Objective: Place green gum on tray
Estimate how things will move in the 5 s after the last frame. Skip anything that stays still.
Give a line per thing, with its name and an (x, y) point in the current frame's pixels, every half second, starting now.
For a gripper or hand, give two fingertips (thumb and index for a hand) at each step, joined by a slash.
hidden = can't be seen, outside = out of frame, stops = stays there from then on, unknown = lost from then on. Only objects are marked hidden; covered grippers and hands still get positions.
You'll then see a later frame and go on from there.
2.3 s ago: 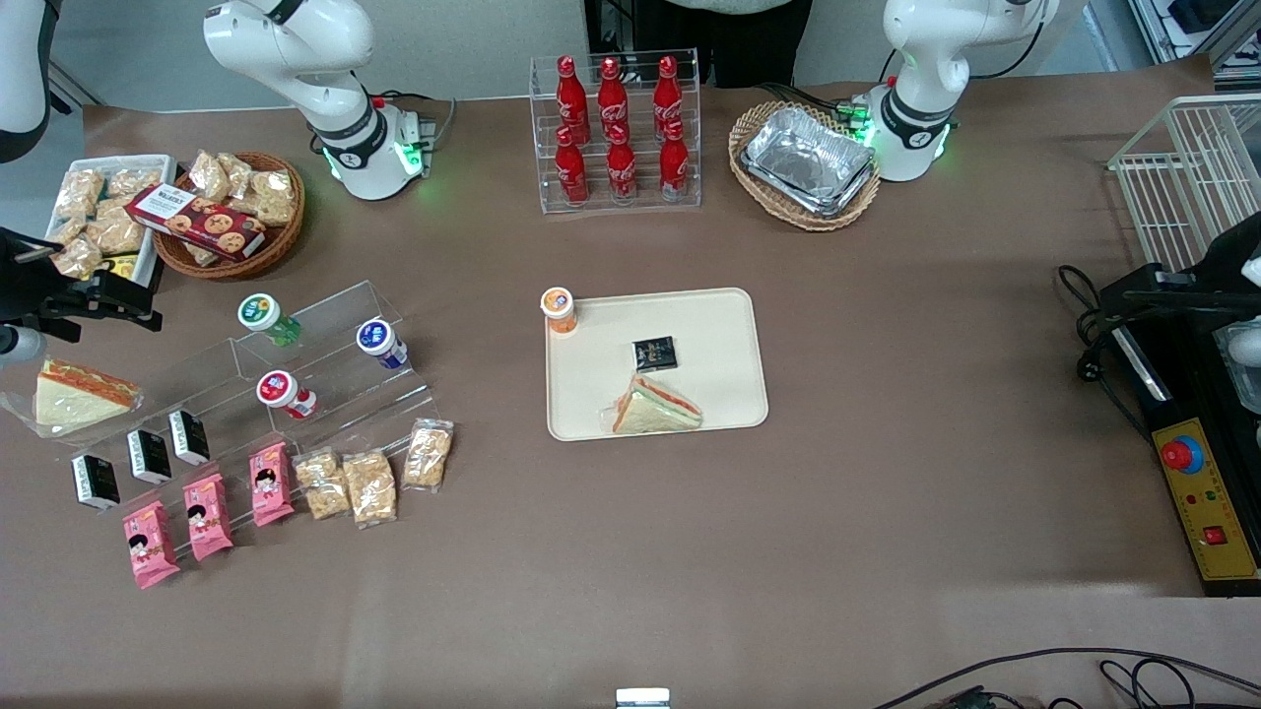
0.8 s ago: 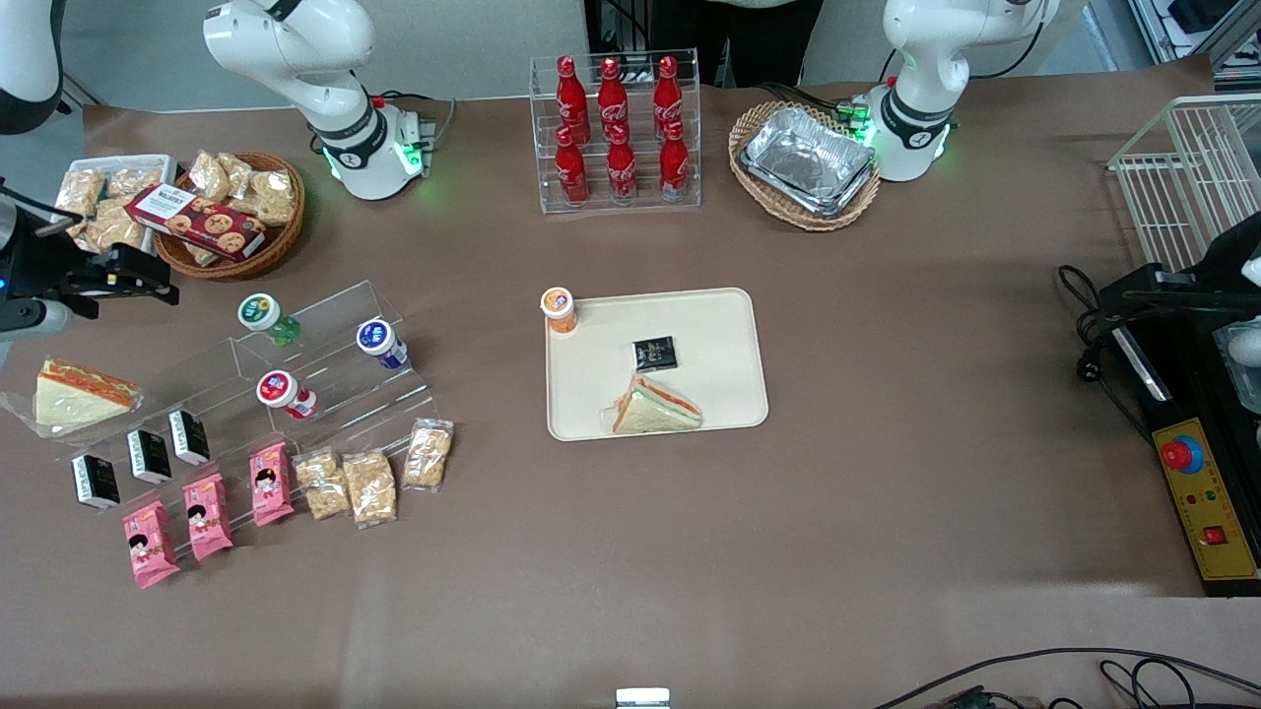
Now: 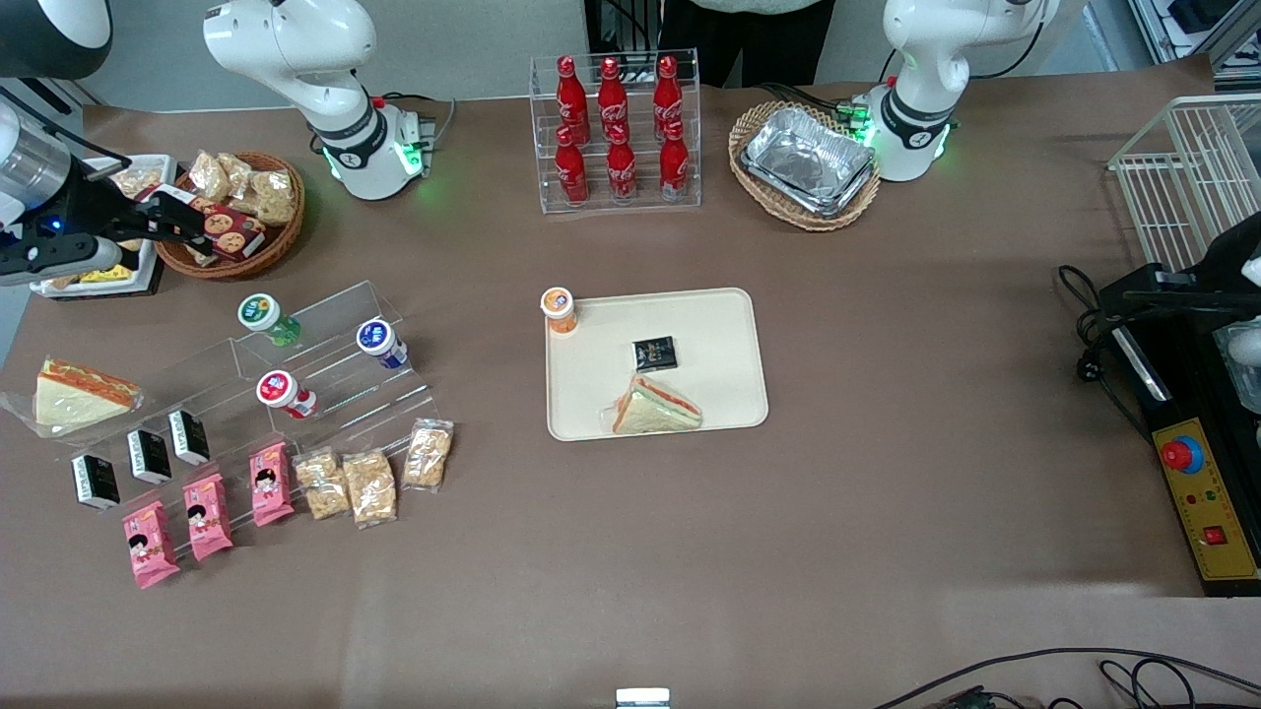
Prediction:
green gum bottle: (268, 319) (268, 319) (268, 319) (268, 319) (268, 319) (268, 319) (268, 319) (268, 319) (267, 318) (247, 298) (261, 261)
gripper: (142, 264)/(209, 250) (161, 274)/(226, 260) (177, 283)/(239, 270) (182, 286)/(243, 273) (187, 294)/(248, 281) (207, 305)/(265, 294) (226, 314)/(282, 303) (238, 319)/(290, 309) (251, 319)/(285, 313) (227, 294)/(263, 287) (223, 251)/(264, 246)

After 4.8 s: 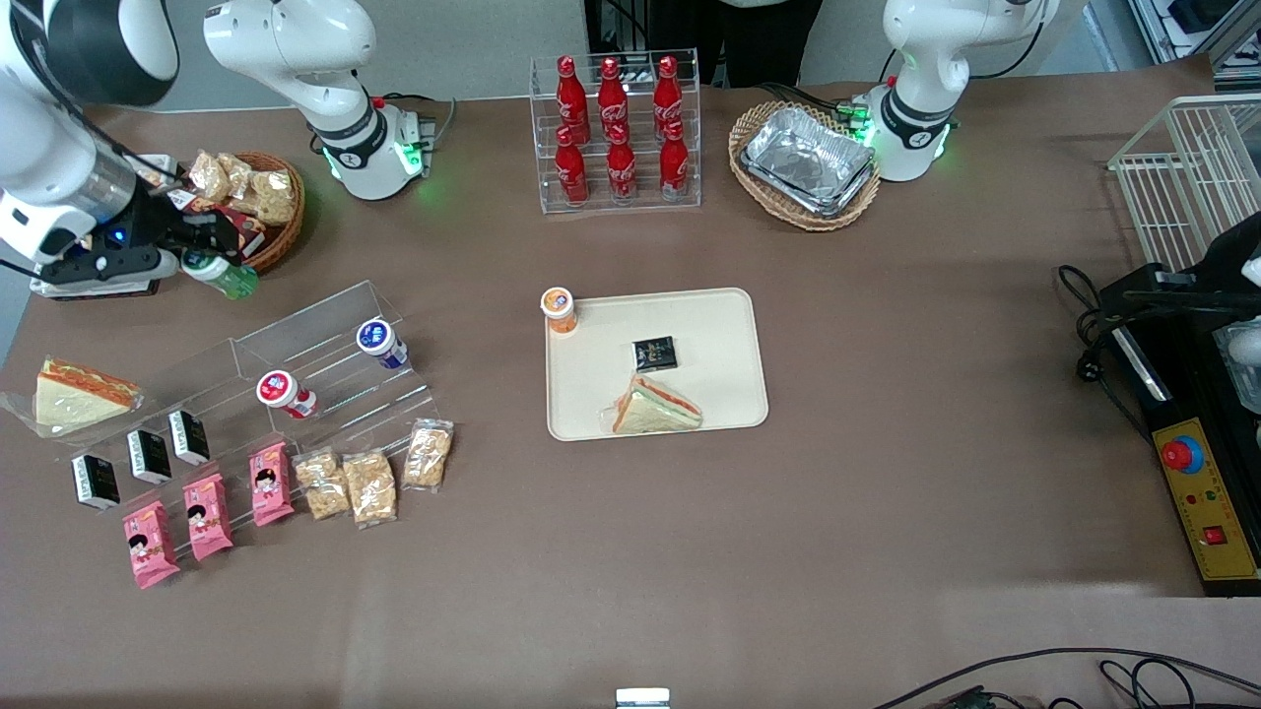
green gum bottle: (223, 274) (309, 246) (476, 235) (565, 258) hidden hidden hidden hidden hidden (597, 333) (597, 333)
hand on the left: outside outside (646, 12)/(640, 22) (648, 7)/(642, 15) (646, 12)/(639, 20) (643, 19)/(635, 29) outside outside outside (627, 22)/(619, 35) (628, 20)/(621, 33)
gripper: (199, 266)/(238, 259) (285, 235)/(325, 232) (463, 214)/(502, 218) (543, 243)/(578, 249) (585, 282)/(618, 290) (590, 321)/(619, 328) (583, 326)/(623, 335) (569, 324)/(619, 335) (486, 292)/(547, 304) (347, 336)/(416, 340) (217, 365)/(287, 354)

